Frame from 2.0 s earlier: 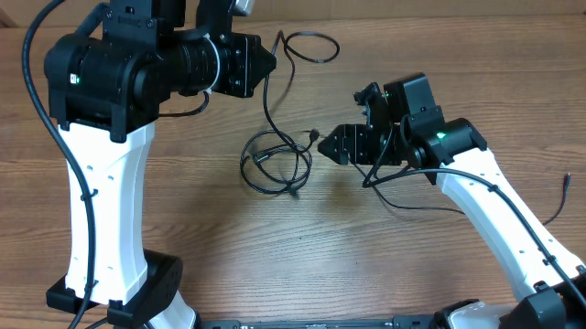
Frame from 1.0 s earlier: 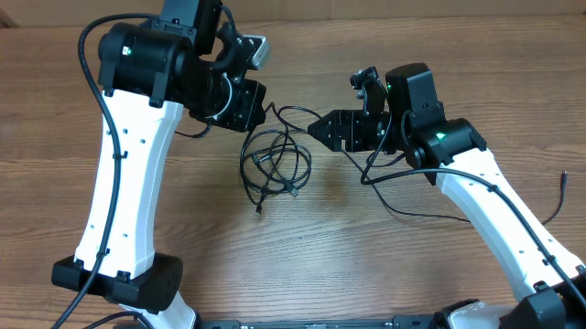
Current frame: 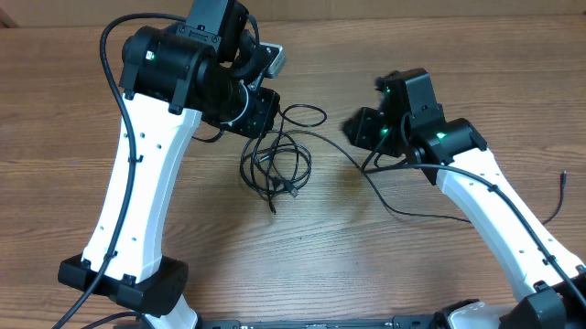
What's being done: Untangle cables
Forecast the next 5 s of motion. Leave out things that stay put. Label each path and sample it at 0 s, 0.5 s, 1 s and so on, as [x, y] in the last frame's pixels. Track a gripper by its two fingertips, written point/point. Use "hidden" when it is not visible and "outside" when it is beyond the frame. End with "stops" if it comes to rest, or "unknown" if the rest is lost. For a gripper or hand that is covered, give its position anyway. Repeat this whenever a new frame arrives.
short black cable: [284, 148] [288, 153] [293, 157] [285, 157] [225, 138] [133, 151] [79, 200] [76, 212] stops
robot's left gripper: [271, 126]/[271, 126] [282, 139]/[282, 139] [294, 142]/[295, 142] [273, 138]/[273, 138] [242, 125]/[242, 125] [50, 117]/[50, 116] [31, 130]/[31, 130] [121, 135]/[125, 132] [212, 168]/[217, 167] [241, 233]/[246, 234] [287, 160]/[319, 169]
robot's right gripper: [338, 128]/[356, 132] [317, 121]/[335, 116] [376, 145]/[376, 145] [339, 130]/[339, 130] [346, 147]/[371, 154] [368, 150]/[393, 161] [370, 152]/[394, 162] [370, 155]/[396, 166] [373, 170]/[409, 182] [395, 170]/[432, 186] [438, 168]/[471, 200]

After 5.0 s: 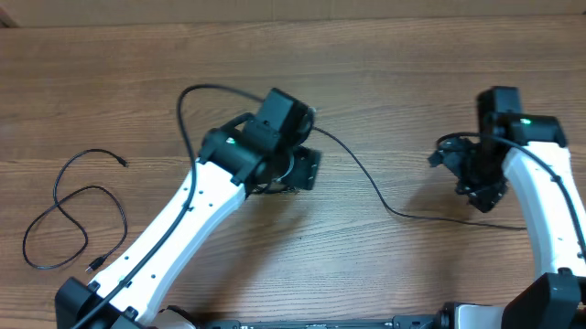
long black USB cable: [396, 185] [396, 185] [396, 185] [375, 177] [354, 170] [337, 164] [337, 164] [337, 164] [337, 164] [339, 163] [267, 121]
robot's left gripper: [287, 160]/[319, 169] [313, 171]/[340, 185] [297, 178]/[325, 192] [297, 177]/[326, 191] [297, 183]/[326, 197] [303, 176]/[332, 190] [316, 154]/[339, 168] [320, 143]/[339, 161] [314, 159]/[331, 176] [320, 162]/[320, 162] [232, 90]/[232, 90]
robot's right gripper: [438, 168]/[471, 200] [451, 180]/[481, 216] [430, 208]/[445, 233] [383, 183]/[383, 183] [319, 177]/[328, 180] [372, 168]/[392, 183] [409, 186]/[429, 205] stops

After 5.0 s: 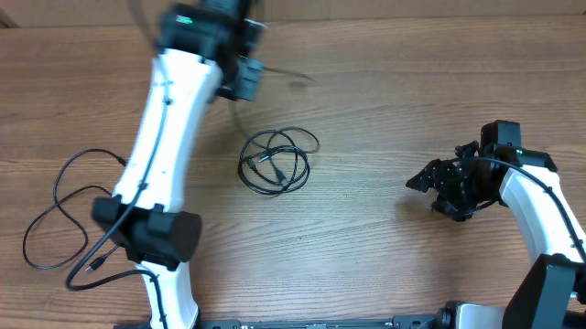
long black USB cable: [267, 121] [228, 129] [186, 139] [141, 149] [106, 165] [78, 183] [82, 164] [93, 163] [93, 176] [110, 177] [130, 174]
robot's left gripper: [232, 90]/[232, 90] [174, 90]/[174, 90] [124, 185]/[124, 185] [58, 174]/[58, 173] outside outside outside outside outside outside [36, 157]/[69, 120]

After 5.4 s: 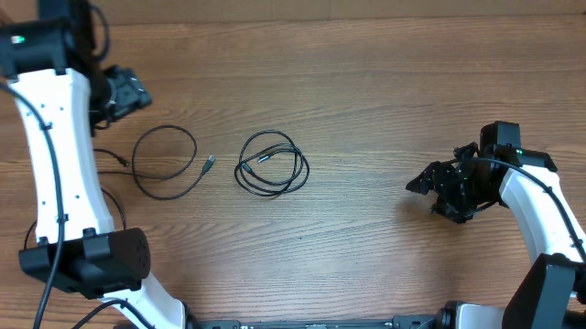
robot's left gripper: [102, 133]/[144, 109] [180, 152]/[190, 149] [203, 168]/[204, 168] [217, 168]/[217, 168] [222, 156]/[223, 156] [219, 151]/[219, 151] [222, 152]/[222, 152] [214, 166]/[214, 166] [181, 172]/[181, 172] [144, 187]/[144, 187] [155, 190]/[170, 181]

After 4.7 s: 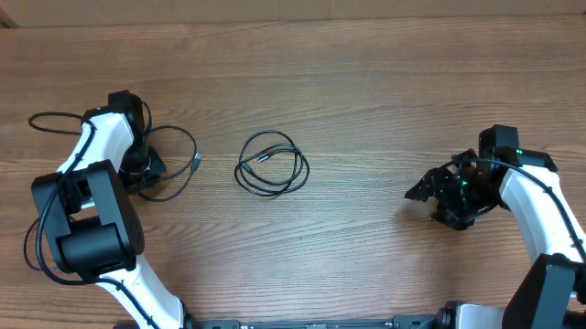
long black USB cable: [139, 174] [139, 174] [139, 174] [139, 174] [139, 174] [139, 174] [139, 174] [139, 176] [131, 178] [117, 180] [108, 181]
robot's left gripper: [138, 192]/[147, 188] [158, 184]/[174, 174] [142, 190]/[162, 171] [149, 188]/[159, 172] [151, 190]/[156, 183] [144, 187]/[158, 166] [140, 187]/[152, 170] [142, 192]/[151, 179] [132, 193]/[132, 193] [38, 181]/[38, 181] [8, 215]/[8, 215]

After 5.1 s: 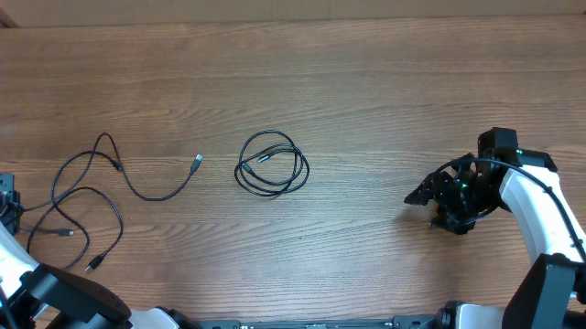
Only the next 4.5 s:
long black USB cable: [106, 181] [118, 179] [130, 178] [131, 180] [127, 180] [123, 179] stops
robot's left gripper: [10, 214]/[10, 213] [31, 210]/[31, 176] [107, 140]/[142, 117] [173, 165]/[208, 163] [176, 178]/[181, 178] [154, 182]/[155, 182] [77, 173]/[82, 170] [83, 173]/[108, 154] [193, 131]/[223, 126] [233, 170]/[264, 153]

